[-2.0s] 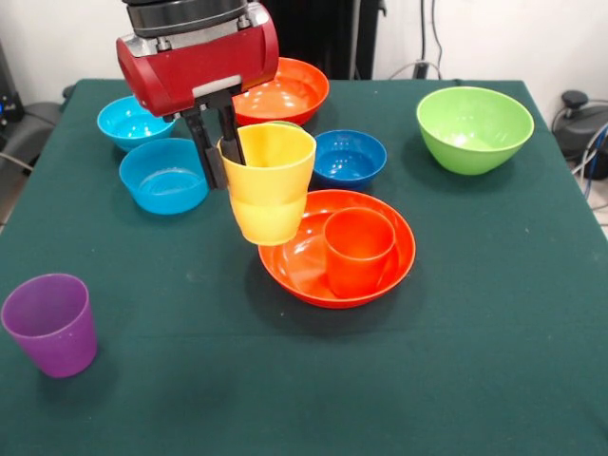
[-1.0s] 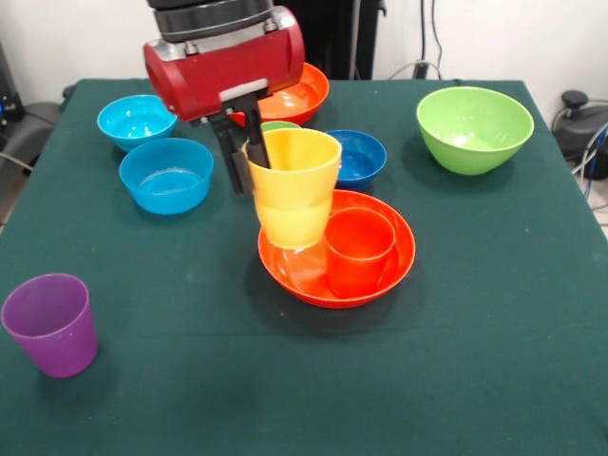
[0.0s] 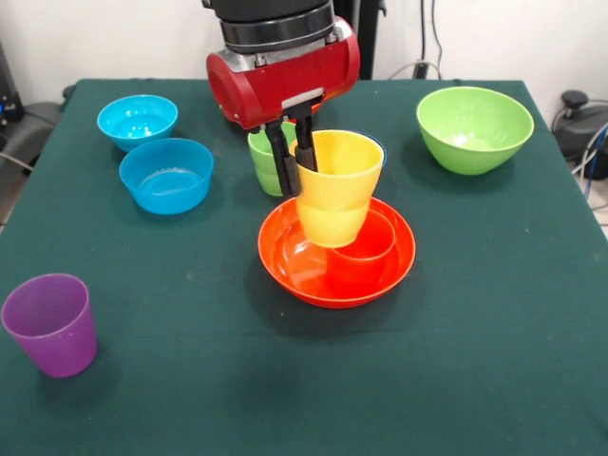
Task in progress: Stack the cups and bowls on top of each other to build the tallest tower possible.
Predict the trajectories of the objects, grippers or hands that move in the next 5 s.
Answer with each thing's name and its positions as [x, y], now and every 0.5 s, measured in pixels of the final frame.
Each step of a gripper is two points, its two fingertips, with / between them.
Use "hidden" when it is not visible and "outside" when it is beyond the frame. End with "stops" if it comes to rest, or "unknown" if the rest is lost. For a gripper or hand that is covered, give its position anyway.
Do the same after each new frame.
yellow cup: [336, 187] [317, 187] [286, 186] [264, 184] [263, 186] [264, 190] [268, 189] [277, 188] [285, 189] [298, 191] [314, 194]
gripper: [306, 187]/[306, 187] [287, 187]/[287, 187] [248, 185]/[248, 185] [228, 182]/[228, 182] [231, 186]/[231, 186] [231, 188]/[231, 188] [236, 187]/[236, 187] [245, 187]/[245, 187] [255, 188]/[255, 188] [267, 190]/[267, 190] [286, 195]/[286, 195]

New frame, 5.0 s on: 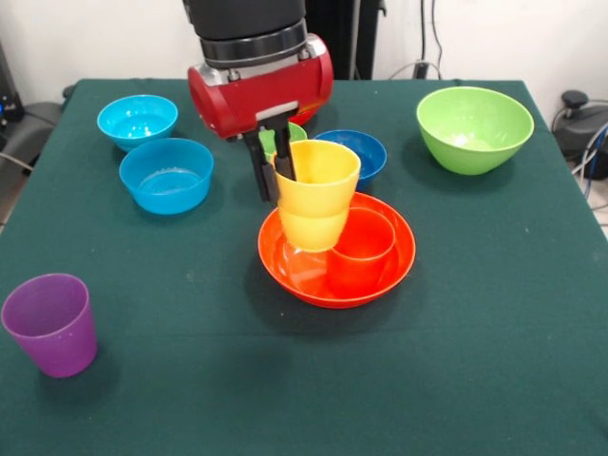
yellow cup: [314, 194] [333, 204] [334, 205] [338, 202] [334, 203] [316, 210] [303, 217] stops
gripper: [283, 194]/[283, 194] [306, 208]/[306, 208] [307, 208]/[307, 208] [311, 205]/[311, 205] [306, 206]/[306, 206] [286, 211]/[286, 211] [271, 216]/[271, 216] stops

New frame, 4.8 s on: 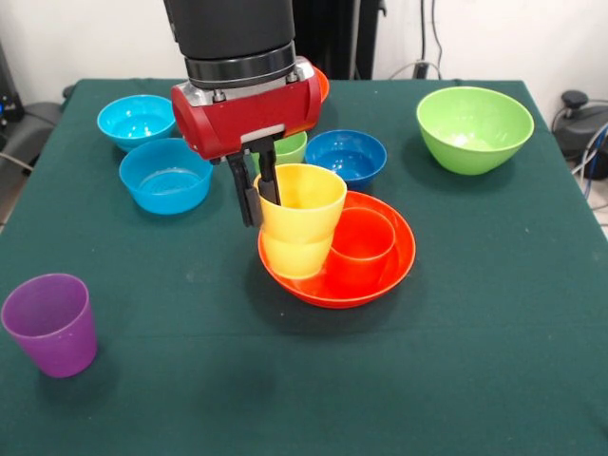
yellow cup: [299, 219] [299, 219] [298, 219] [298, 219] [297, 219] [300, 220] [310, 213] [312, 212] [312, 216] [308, 223] [308, 225]
gripper: [268, 219]/[268, 219] [268, 219]/[268, 219] [267, 219]/[267, 219] [265, 218]/[265, 218] [265, 219]/[265, 219] [269, 222]/[269, 222] [282, 217]/[282, 217] [286, 214]/[286, 214] [284, 220]/[284, 220] [279, 226]/[279, 226] [279, 226]/[279, 226]

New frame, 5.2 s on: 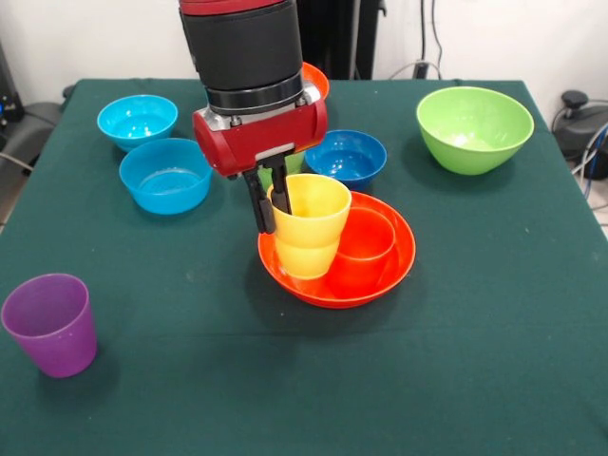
yellow cup: [309, 224] [308, 226] [304, 229] [292, 235] [291, 234] [295, 233] [301, 230] [312, 225] [306, 230] [301, 234] [300, 235]
gripper: [280, 226]/[280, 226] [281, 227]/[281, 227] [277, 232]/[277, 232] [265, 239]/[265, 239] [264, 239]/[264, 239] [269, 238]/[269, 238] [279, 234]/[264, 240] [294, 230]/[258, 245] [300, 231]/[264, 247] [298, 225]/[260, 241] [285, 211]/[245, 227]

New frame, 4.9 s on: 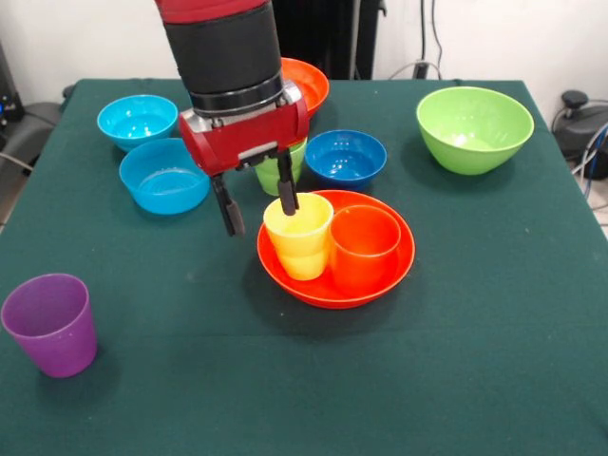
gripper: [290, 215]/[250, 231] [269, 205]/[226, 221] [233, 202]/[184, 218] [218, 204]/[167, 219] [221, 207]/[170, 222] [218, 209]/[167, 224] [183, 229]/[127, 243] [165, 247]/[109, 263] [142, 256]/[88, 269] [126, 257]/[72, 270] [106, 258]/[51, 270]

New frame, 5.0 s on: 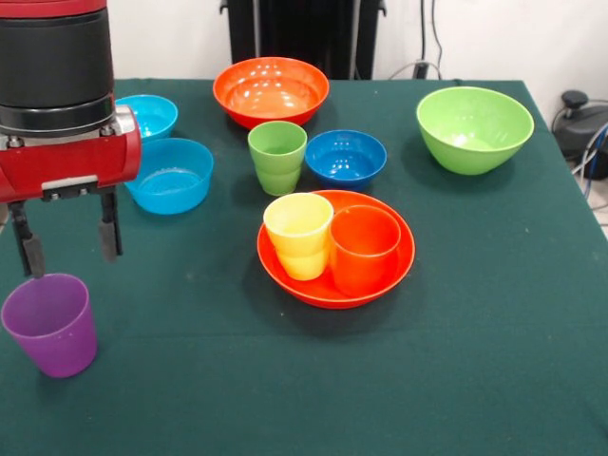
gripper: [106, 258]/[51, 270] [98, 270]/[44, 282] [117, 283]/[66, 296] [127, 288]/[77, 302] [126, 298]/[76, 312] [151, 312]/[102, 327] [161, 320]/[112, 337] [156, 340]/[102, 357] [131, 331]/[71, 347] [19, 296]/outside outside

